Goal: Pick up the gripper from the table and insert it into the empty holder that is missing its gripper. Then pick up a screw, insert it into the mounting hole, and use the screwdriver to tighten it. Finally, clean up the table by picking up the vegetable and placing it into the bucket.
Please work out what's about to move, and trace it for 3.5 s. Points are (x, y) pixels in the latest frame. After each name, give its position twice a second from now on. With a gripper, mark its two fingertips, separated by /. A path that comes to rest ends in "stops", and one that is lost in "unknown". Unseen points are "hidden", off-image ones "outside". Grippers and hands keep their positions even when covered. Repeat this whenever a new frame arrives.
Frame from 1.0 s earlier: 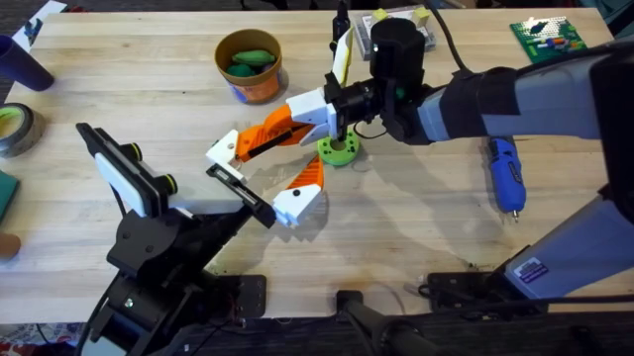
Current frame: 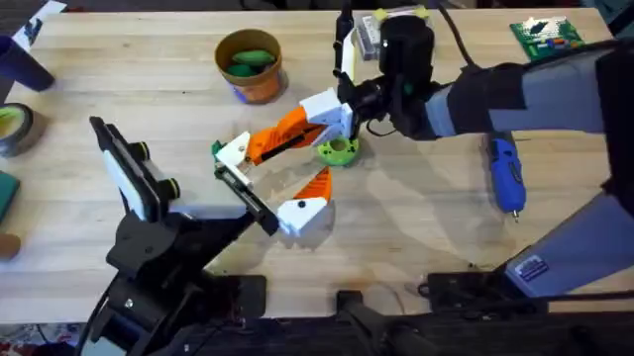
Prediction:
right gripper: (254, 156)/(260, 163) (260, 158)/(266, 166) (254, 162)/(260, 169) (247, 164)/(253, 171) stops

